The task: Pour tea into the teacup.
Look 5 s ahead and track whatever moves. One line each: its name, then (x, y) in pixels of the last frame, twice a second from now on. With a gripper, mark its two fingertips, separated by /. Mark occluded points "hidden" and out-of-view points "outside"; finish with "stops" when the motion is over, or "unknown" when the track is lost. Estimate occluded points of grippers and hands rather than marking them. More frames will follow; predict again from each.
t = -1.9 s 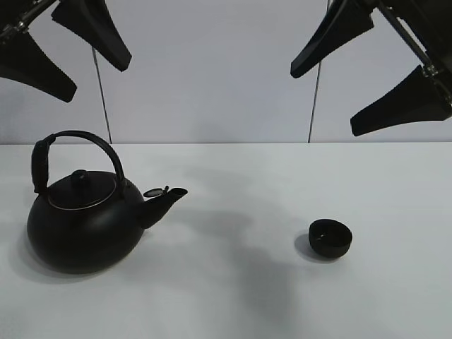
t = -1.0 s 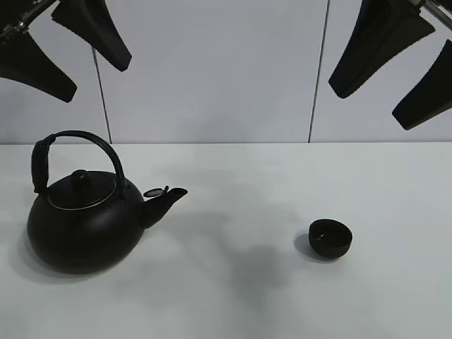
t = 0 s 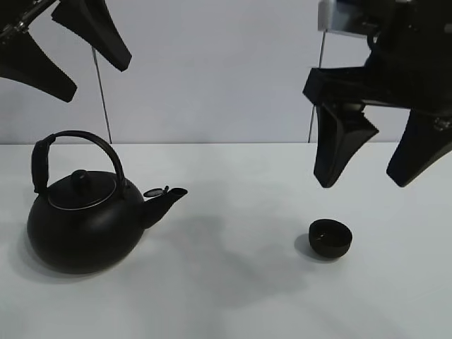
small black teacup: (330, 239) (330, 239) (330, 239) (330, 239) (330, 239) (319, 228) (307, 216) (294, 204) (266, 214) (234, 230) (219, 242)
right gripper: (326, 185)/(398, 184) (306, 179)/(373, 172) (287, 202)/(352, 191) (292, 223)/(358, 215) (295, 234)/(359, 226) (288, 230)/(347, 222) (279, 222)/(331, 216) (271, 215)/(316, 209) (244, 227)/(287, 220) (213, 245)/(256, 236) (199, 257)/(241, 247)

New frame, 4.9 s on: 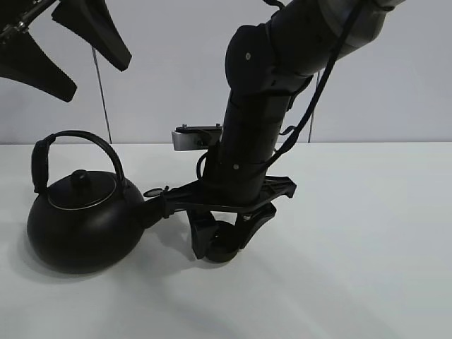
left gripper: (71, 97)/(126, 66) (71, 97)/(126, 66) (71, 97)/(126, 66) (71, 97)/(126, 66) (71, 97)/(126, 66) (71, 97)/(126, 66) (71, 97)/(126, 66) (71, 97)/(126, 66) (67, 91)/(122, 61) (37, 51)/(92, 30) (25, 30)/(53, 20)
right gripper: (199, 257)/(242, 247) (199, 257)/(241, 247) (192, 254)/(243, 242) (214, 232)/(271, 225) (270, 187)/(332, 192) (315, 156)/(380, 169) (348, 134)/(416, 152) (346, 132)/(413, 151) stops

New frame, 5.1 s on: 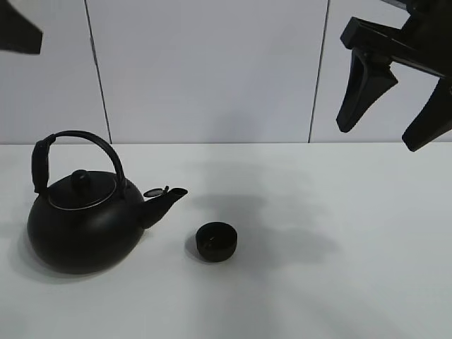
left gripper: (40, 44)/(38, 37) (17, 85)/(14, 76) outside outside (48, 160)/(58, 138) (52, 194)/(64, 162) (62, 193)/(66, 160) (67, 187)/(67, 152) (64, 192)/(62, 156) (61, 195)/(57, 159) (62, 181)/(52, 152)
right gripper: (343, 130)/(411, 149) (343, 128)/(410, 147) (341, 126)/(408, 145) (341, 125)/(407, 144) (340, 125)/(407, 143) stops

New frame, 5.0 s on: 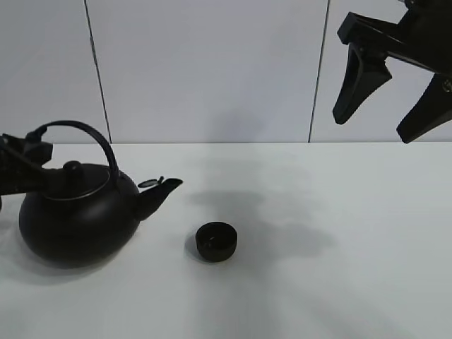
black teapot: (84, 208) (94, 172) (107, 183) (110, 181) (117, 181) (122, 188) (122, 196) (118, 203) (111, 206) stops
left gripper: (62, 180)/(52, 151) (70, 139)/(59, 114) (85, 145)/(73, 124) (91, 136)/(78, 124) (103, 140)/(85, 125) (112, 156)/(96, 126) (117, 170)/(101, 132) (120, 182)/(102, 140) (113, 184)/(98, 142) (112, 185)/(98, 142) (110, 188)/(99, 142)

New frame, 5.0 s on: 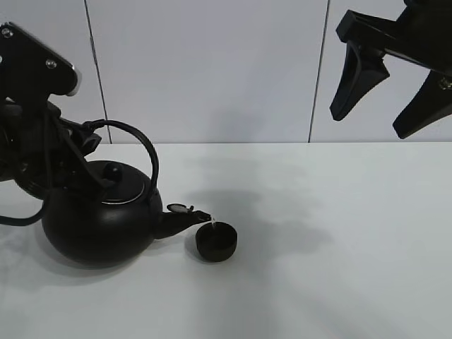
black teapot: (108, 206) (107, 206) (107, 207) (109, 203) (114, 191) (103, 200) (91, 208) (94, 225) (94, 225) (92, 226) (92, 229)
left gripper: (110, 188)/(99, 142) (109, 189)/(99, 142) (109, 189)/(99, 142) (110, 184)/(98, 139) (106, 164)/(88, 131) (90, 172)/(71, 141) (74, 180)/(54, 151) (76, 197)/(56, 169) (76, 197)/(56, 169) (71, 200)/(53, 171) (73, 195)/(59, 169)

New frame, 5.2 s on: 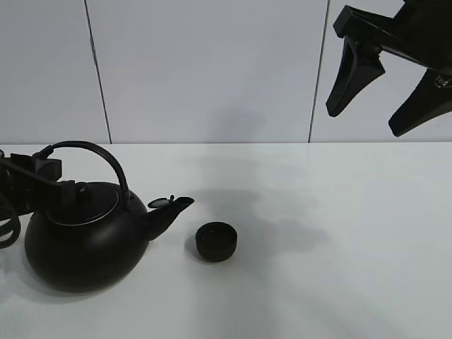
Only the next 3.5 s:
left gripper: (74, 193)/(61, 168) (61, 218)/(62, 188) (31, 193)/(39, 167) (41, 63)/(49, 49) (85, 51)/(150, 34) (126, 94)/(195, 69) (138, 112)/(207, 84) (138, 112)/(207, 84)

